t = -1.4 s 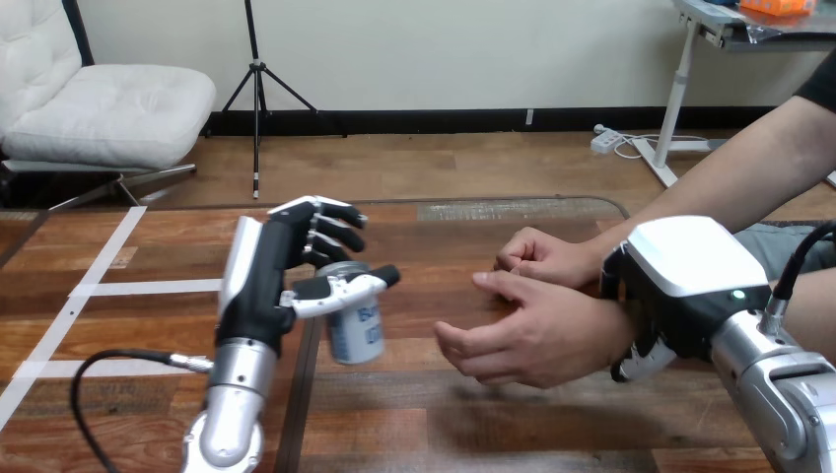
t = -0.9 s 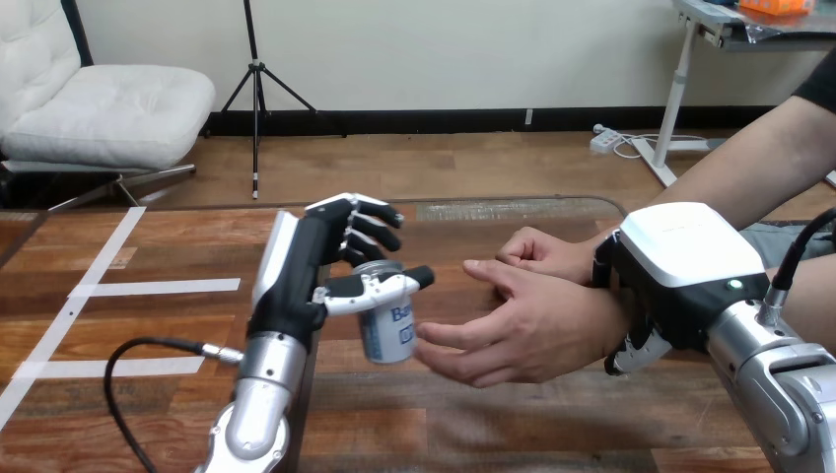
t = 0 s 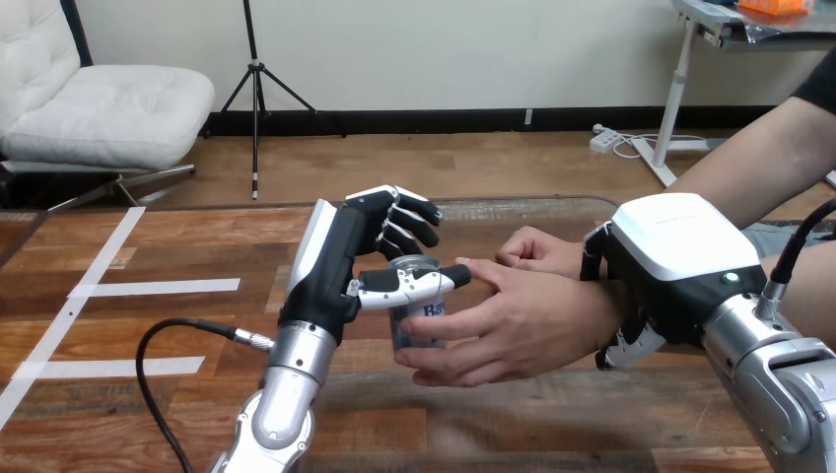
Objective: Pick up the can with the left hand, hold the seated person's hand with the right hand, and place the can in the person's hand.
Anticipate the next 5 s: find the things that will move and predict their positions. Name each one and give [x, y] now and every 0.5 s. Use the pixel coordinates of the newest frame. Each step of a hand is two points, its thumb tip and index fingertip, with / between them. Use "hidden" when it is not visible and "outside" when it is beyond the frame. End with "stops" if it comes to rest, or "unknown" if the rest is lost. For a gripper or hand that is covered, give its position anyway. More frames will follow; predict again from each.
white and blue drink can: [417, 307] [422, 307] [425, 308] [426, 310] [429, 309] [436, 303] [442, 298] stops
left robot hand: [468, 273]/[440, 216] [474, 276]/[448, 218] [477, 278]/[452, 220] [478, 280]/[454, 222] [483, 279]/[458, 221] [490, 273]/[466, 214] [498, 270]/[474, 207] [504, 270]/[481, 205] [507, 272]/[485, 206] [511, 270]/[490, 203] [516, 269]/[495, 202]
right robot hand: [601, 362]/[587, 281] [596, 361]/[582, 279] [593, 361]/[580, 280] [591, 361]/[578, 281] [590, 362]/[577, 282] [589, 362]/[576, 282] [589, 363]/[576, 283] [589, 365]/[575, 284] [586, 364]/[572, 284] [581, 362]/[566, 282] [578, 359]/[561, 280]
human hand on the left: [457, 261]/[401, 324] [462, 267]/[392, 323] [465, 270]/[387, 321] [465, 275]/[385, 326] [466, 280]/[384, 328] [467, 284]/[383, 327] [470, 288]/[384, 325] [473, 290]/[387, 324] [475, 288]/[409, 315] stops

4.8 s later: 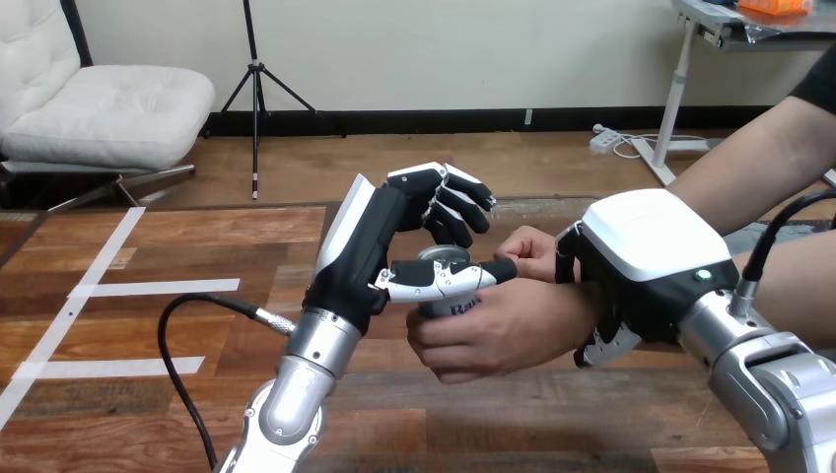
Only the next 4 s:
left robot hand: [515, 268]/[494, 201] [517, 270]/[498, 204] [516, 269]/[496, 199] [517, 273]/[490, 181] [517, 277]/[483, 164] [516, 276]/[472, 147] stops
right robot hand: [579, 361]/[563, 281] [576, 357]/[559, 278] [576, 363]/[553, 281] [576, 370]/[541, 273] [575, 377]/[530, 265] [576, 381]/[526, 263] [577, 383]/[528, 265] [575, 380]/[527, 263] [568, 372]/[524, 255]

